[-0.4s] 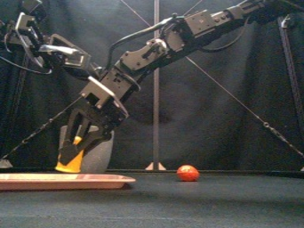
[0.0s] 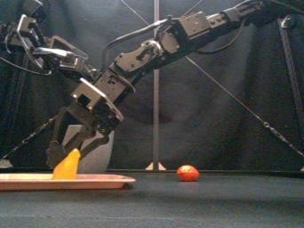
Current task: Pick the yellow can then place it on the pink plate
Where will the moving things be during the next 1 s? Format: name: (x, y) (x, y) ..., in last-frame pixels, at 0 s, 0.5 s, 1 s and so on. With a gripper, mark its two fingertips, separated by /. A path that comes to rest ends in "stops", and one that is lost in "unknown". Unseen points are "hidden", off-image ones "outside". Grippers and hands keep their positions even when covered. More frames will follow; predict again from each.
right gripper: (50, 167)/(71, 164) (64, 123)/(81, 130) (143, 78)/(148, 92)

